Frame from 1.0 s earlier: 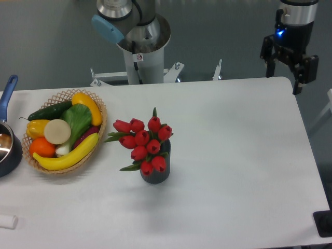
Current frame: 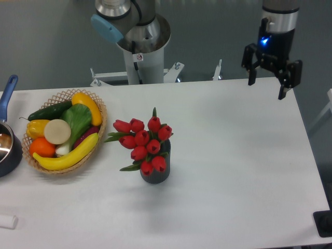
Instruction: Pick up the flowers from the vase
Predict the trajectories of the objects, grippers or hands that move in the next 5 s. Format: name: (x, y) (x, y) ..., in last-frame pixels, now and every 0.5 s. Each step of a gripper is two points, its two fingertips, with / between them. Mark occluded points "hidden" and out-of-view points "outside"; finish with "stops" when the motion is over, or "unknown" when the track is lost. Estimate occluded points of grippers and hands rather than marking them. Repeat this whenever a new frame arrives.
gripper: (279, 95)/(251, 82) (262, 108)/(232, 98) (236, 120)/(206, 108) (218, 127)/(189, 111) (192, 134)/(166, 116) (171, 143)/(148, 122) (164, 154)/(142, 133) (161, 159)/(139, 137) (156, 158)/(141, 143) (155, 157)/(142, 144) (153, 155)/(142, 144)

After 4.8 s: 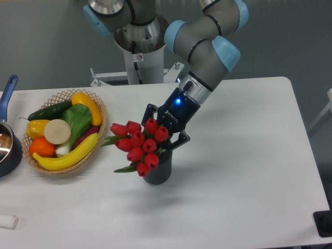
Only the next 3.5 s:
red tulip bouquet: (142, 146) (143, 141) (149, 127) (157, 113) (176, 102) (206, 101) (243, 111) (259, 118)
gripper: (153, 156)/(141, 144) (154, 152)/(142, 141) (156, 141)/(142, 129) (165, 127)/(148, 115) (181, 117)/(162, 105) (200, 112)/(180, 100) (246, 132)/(225, 122) unknown

